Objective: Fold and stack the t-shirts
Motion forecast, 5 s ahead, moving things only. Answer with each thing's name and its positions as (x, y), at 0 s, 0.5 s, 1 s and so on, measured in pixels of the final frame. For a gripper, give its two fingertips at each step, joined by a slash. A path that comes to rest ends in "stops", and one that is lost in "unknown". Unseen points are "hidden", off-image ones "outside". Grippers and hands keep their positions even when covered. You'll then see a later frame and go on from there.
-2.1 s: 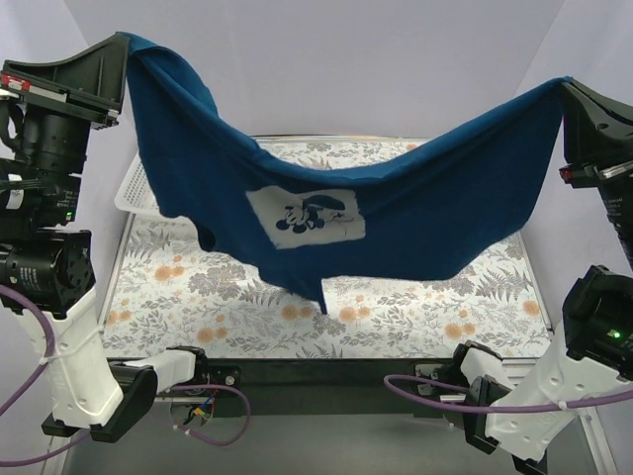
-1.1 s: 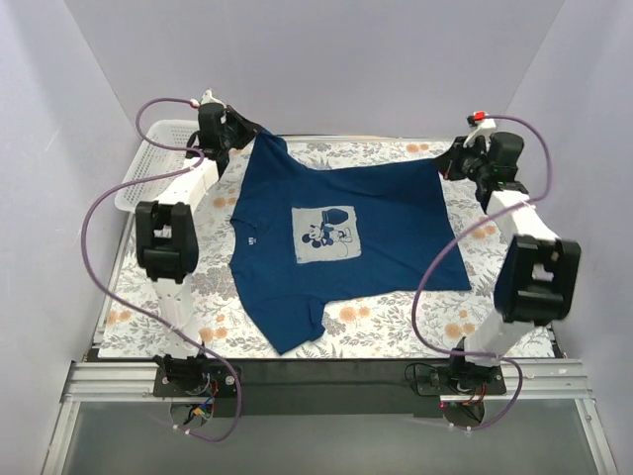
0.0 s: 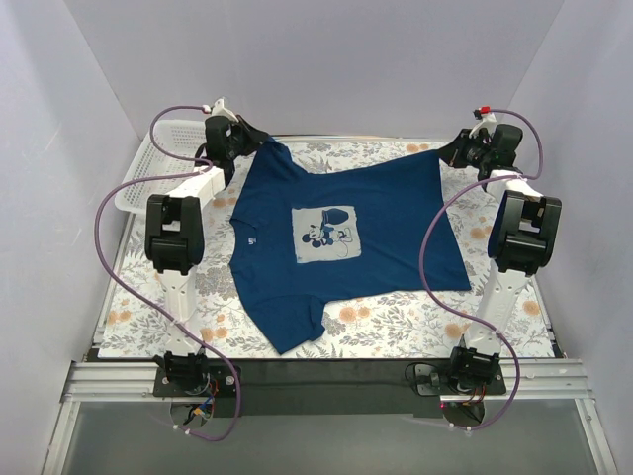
blue Mickey Mouse t-shirt: (333, 237) (333, 237) (333, 238) (334, 240) (334, 242) (335, 244) (335, 246) (335, 248) (335, 249) stops
robot's left gripper: (265, 135)/(267, 134) (261, 142)/(263, 141) (257, 156)/(259, 155) (252, 158)/(254, 157) (252, 166)/(254, 165) (254, 172)/(256, 172) (254, 180)/(256, 179) (254, 187)/(256, 186) (255, 190)/(257, 189) (256, 193)/(258, 193) (257, 206)/(265, 203)
robot's right gripper: (435, 152)/(436, 152) (432, 157)/(433, 157) (438, 165)/(438, 165) (444, 169)/(444, 169) (448, 163)/(448, 163) (442, 166)/(442, 166) (443, 162)/(443, 162) (442, 163)/(442, 163) (441, 167)/(441, 167) (441, 174)/(441, 174) (442, 186)/(448, 189)

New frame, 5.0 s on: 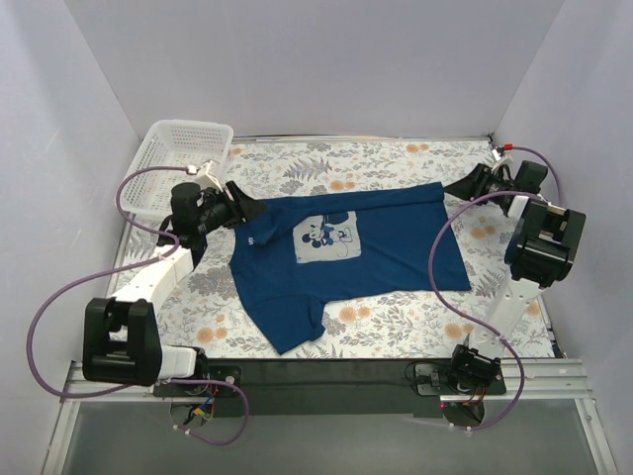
robot's left gripper: (255, 208)/(266, 205) (246, 205)/(260, 202) (244, 221)/(259, 217) (243, 224)/(258, 220) (243, 224)/(259, 220) (244, 224)/(260, 221) (246, 225)/(261, 221) (259, 243)/(276, 239) (265, 208)/(282, 207) (268, 212)/(279, 212) (275, 217)/(277, 217)
robot's right gripper: (445, 188)/(453, 190) (449, 182)/(458, 184) (440, 175)/(450, 177) (439, 189)/(440, 189) (442, 187)/(443, 187) (446, 212)/(446, 212) (455, 213)/(458, 213) (427, 219)/(438, 212) (412, 240)/(421, 233) (416, 239)/(426, 232) (420, 237)/(430, 231)

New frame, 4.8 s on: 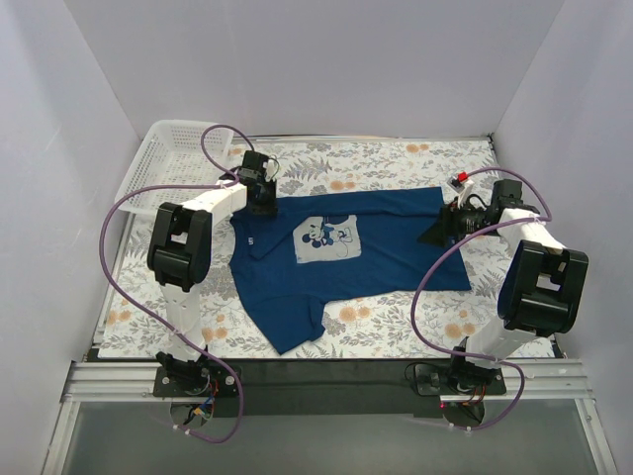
robot's left gripper: (273, 215)/(277, 215) (277, 223)/(280, 223) (296, 249)/(299, 249) (273, 236)/(296, 235) (241, 263)/(266, 256) (221, 252)/(251, 242) (222, 253)/(252, 243) (222, 253)/(252, 243) (228, 256)/(257, 247) stops
robot's right gripper: (419, 238)/(428, 232) (423, 237)/(432, 232) (426, 236)/(436, 231) (427, 237)/(437, 231) (344, 255)/(350, 247) (306, 265)/(316, 262) (301, 256)/(308, 254) (304, 255)/(305, 255) (309, 252)/(310, 252) (300, 253)/(307, 253) (303, 250)/(305, 250)

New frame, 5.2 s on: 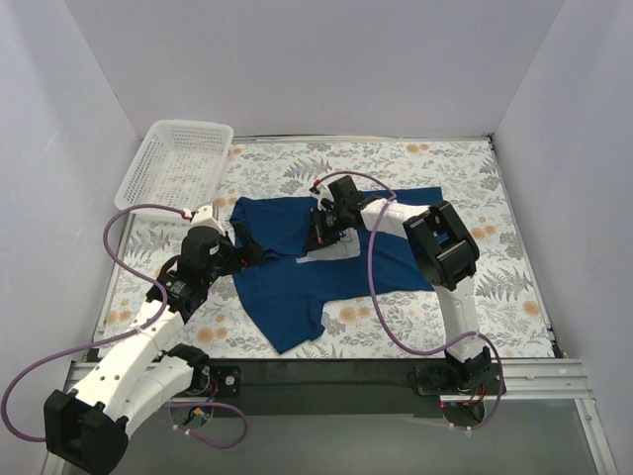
robot's left gripper: (231, 255)/(260, 246) (240, 261)/(267, 253) (244, 263)/(270, 256) (244, 223)/(266, 214) (237, 209)/(255, 198) (236, 209)/(254, 200) (242, 203)/(248, 201) (239, 209)/(242, 208) (240, 197)/(262, 190) (267, 239)/(290, 265) (247, 242)/(278, 258)
robot's right gripper: (303, 250)/(304, 250) (308, 247)/(308, 247) (313, 249)/(314, 249) (336, 233)/(347, 224) (440, 201)/(455, 199) (442, 205)/(455, 208) (440, 205)/(452, 208) (441, 206)/(452, 208) (443, 217)/(459, 214) (435, 294)/(436, 267) (375, 332)/(359, 311)

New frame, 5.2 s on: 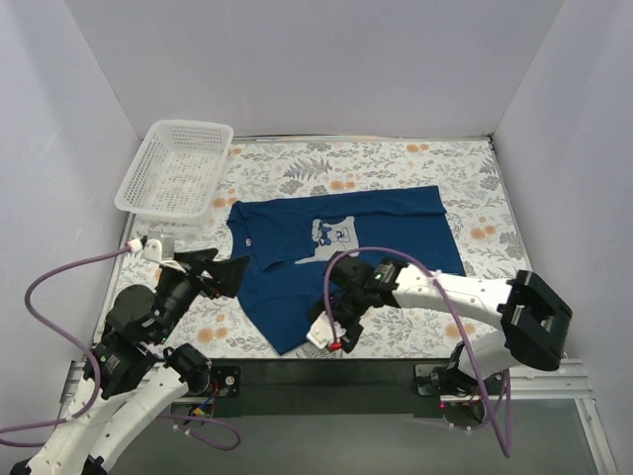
robot's left gripper: (218, 248)/(248, 254) (213, 255)/(243, 257) (266, 259)/(286, 296) (283, 271)/(291, 305) (282, 276)/(285, 299) (282, 268)/(285, 287) (280, 266)/(282, 277) (281, 271)/(281, 274) (279, 268)/(280, 271) (276, 274)/(278, 277) (277, 276)/(279, 279)
robot's right gripper: (333, 341)/(314, 324) (305, 338)/(303, 336) (308, 293)/(308, 293) (302, 276)/(302, 275) (299, 269)/(299, 269) (301, 267)/(301, 267) (301, 266)/(301, 266) (303, 264)/(303, 264) (307, 265)/(304, 261) (392, 257)/(397, 225) (454, 288)/(458, 267)

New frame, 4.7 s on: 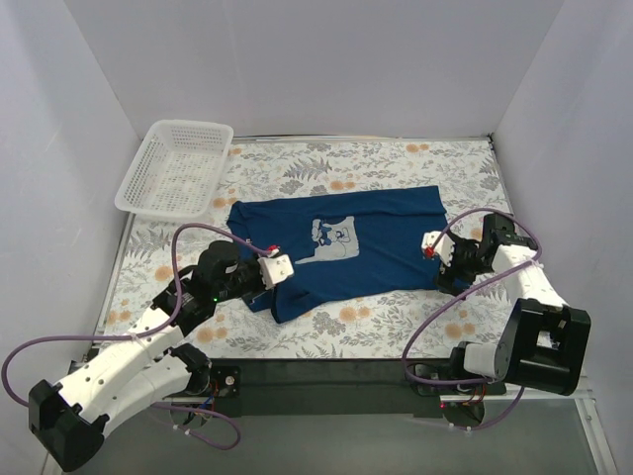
blue Mickey Mouse t-shirt: (339, 248) (339, 248) (339, 248) (338, 248) (339, 246) (339, 241) (339, 236) (339, 236) (342, 237) (348, 242) (348, 237)
robot's left gripper: (278, 274)/(279, 278) (277, 275)/(278, 278) (278, 277)/(279, 280) (279, 274)/(281, 277) (282, 270)/(284, 272) (263, 233)/(266, 235) (263, 209)/(265, 210) (267, 208)/(269, 209) (260, 228)/(263, 230) (263, 262)/(265, 264) (271, 243)/(273, 244)
robot's right gripper: (441, 288)/(447, 260) (458, 287)/(461, 268) (457, 289)/(459, 277) (460, 277)/(460, 276) (453, 260)/(453, 260) (449, 245)/(450, 245) (448, 241)/(448, 240) (448, 241)/(448, 241) (454, 259)/(454, 258) (474, 260)/(475, 259) (473, 262)/(473, 262)

